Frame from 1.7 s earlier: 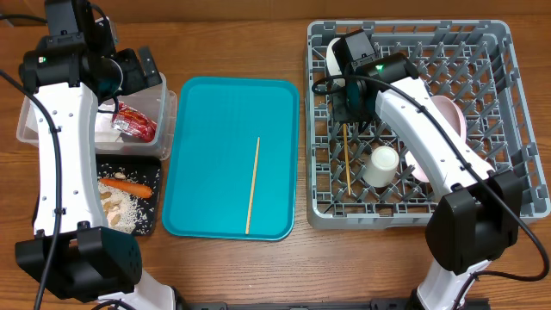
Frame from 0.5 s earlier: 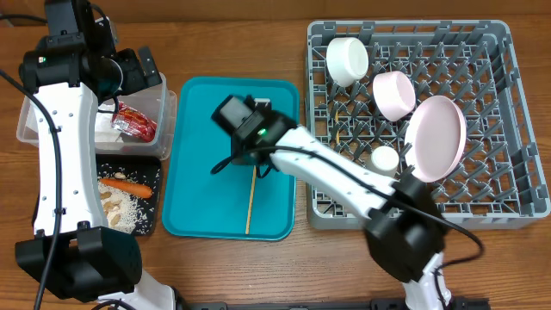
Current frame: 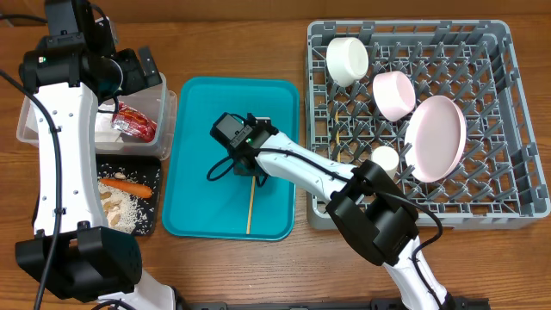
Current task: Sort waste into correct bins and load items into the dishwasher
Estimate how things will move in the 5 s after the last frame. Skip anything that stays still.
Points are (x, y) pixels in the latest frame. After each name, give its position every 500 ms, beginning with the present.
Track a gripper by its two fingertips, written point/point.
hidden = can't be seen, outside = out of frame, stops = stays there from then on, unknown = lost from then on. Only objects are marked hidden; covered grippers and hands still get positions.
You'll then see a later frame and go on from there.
wooden chopstick: (253, 185) (258, 173) (301, 153) (347, 139) (348, 146) (339, 154) stops
robot's right gripper: (255, 164)/(264, 164) (261, 164)/(262, 164) (300, 120)/(300, 119) (350, 113)/(350, 113) (350, 120)/(353, 119) (338, 115)/(357, 114) (326, 102)/(369, 98) (325, 102)/(369, 98) (329, 41)/(381, 36) (407, 85)/(473, 78) (412, 151)/(464, 150)

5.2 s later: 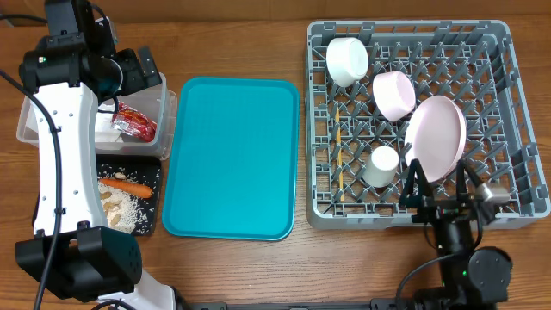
robot's left gripper: (113, 90)/(156, 72) (113, 90)/(156, 72) (113, 90)/(156, 72) (113, 90)/(156, 72) (113, 90)/(156, 72) (113, 90)/(156, 72) (113, 90)/(156, 72) (130, 71)/(183, 62) (100, 144)/(166, 138) (130, 175)/(184, 170) (158, 170)/(202, 166)
robot's right gripper: (408, 163)/(454, 163) (400, 170)/(443, 169) (395, 174)/(437, 175) (395, 176)/(442, 173) stops

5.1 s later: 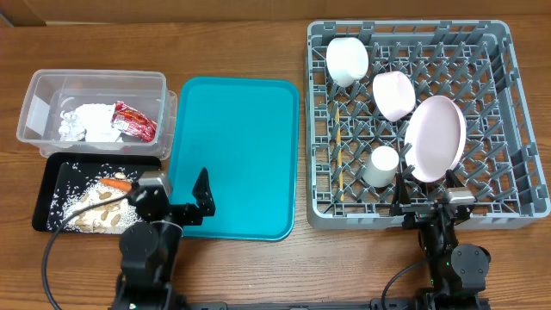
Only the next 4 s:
robot's left gripper: (161, 173)/(203, 170) (157, 182)/(199, 178) (153, 182)/(198, 182) (148, 181)/(195, 182) stops

